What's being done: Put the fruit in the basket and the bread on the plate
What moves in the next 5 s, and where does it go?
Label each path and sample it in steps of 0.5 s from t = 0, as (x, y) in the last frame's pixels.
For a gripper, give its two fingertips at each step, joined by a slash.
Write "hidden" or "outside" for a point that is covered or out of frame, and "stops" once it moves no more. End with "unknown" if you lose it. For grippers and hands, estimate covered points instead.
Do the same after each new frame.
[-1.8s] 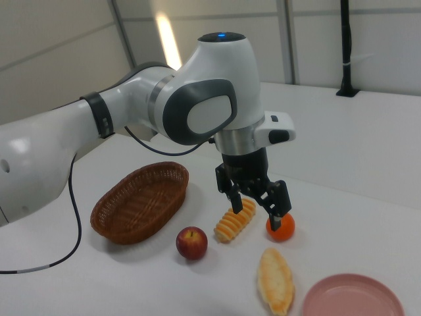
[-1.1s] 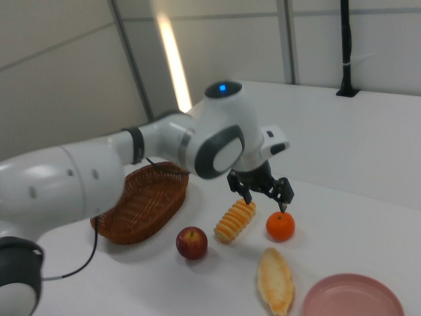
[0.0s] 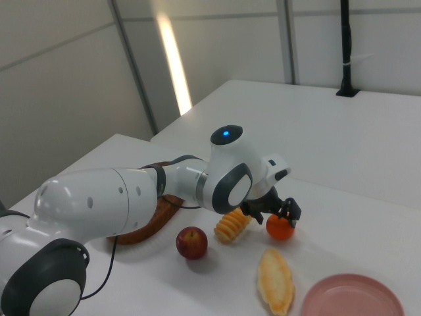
orange: (280, 226) (267, 209) (254, 191) (188, 193) (138, 200) (142, 208) stops
striped bread roll: (235, 220) (235, 220) (235, 220) (235, 220) (235, 220) (235, 220) (235, 220) (235, 220) (244, 214) (260, 203) (294, 239)
gripper: (294, 226)/(263, 223) (296, 229)/(272, 228) (279, 206)/(256, 204) (180, 182)/(161, 181) (142, 207)/(123, 210) (160, 200)/(137, 205) (215, 197)/(191, 196) (245, 217)/(221, 217) (245, 220)/(234, 220) (261, 203)/(257, 203) (334, 266)/(329, 264)

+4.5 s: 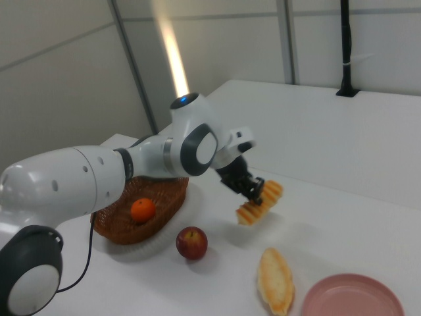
red apple: (191, 243) (191, 243) (191, 243) (191, 243) (191, 243) (194, 240) (197, 236) (199, 233) (181, 216) (157, 197) (151, 190)
striped bread roll: (260, 203) (294, 239) (327, 274) (361, 310) stops
gripper: (261, 203)/(257, 203) (334, 266)/(329, 264) outside/(347, 314) (333, 261)/(306, 243) (222, 230)/(196, 223) (185, 242)/(159, 241) (209, 244)/(184, 247) (212, 245)/(190, 248) (189, 197)/(167, 198) (155, 192)/(134, 194) (165, 195)/(144, 198)

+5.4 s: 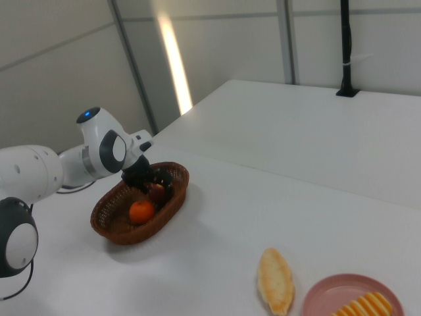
pale oval bread: (276, 281) (276, 281) (276, 281) (277, 282) (280, 284) (284, 282) (298, 282) (324, 281) (338, 291) (340, 295) (338, 298)
gripper: (171, 190)/(148, 191) (186, 189)/(162, 187) (268, 249)/(236, 246) (283, 276)/(251, 276) (286, 285)/(266, 285) (278, 286)/(275, 286) (288, 271)/(285, 270) (316, 277)/(313, 277) (330, 289)/(327, 288) (345, 301)/(330, 299) (353, 297)/(317, 294)

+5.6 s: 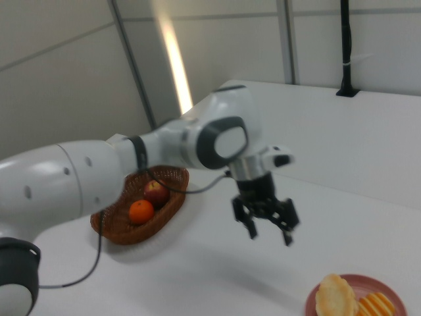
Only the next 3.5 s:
gripper: (291, 245)/(259, 239) (253, 223)/(222, 214) (244, 209)/(212, 200) (243, 212)/(212, 201) (246, 214)/(214, 203) (245, 216)/(213, 205) (243, 215)/(211, 204) (246, 218)/(214, 208)

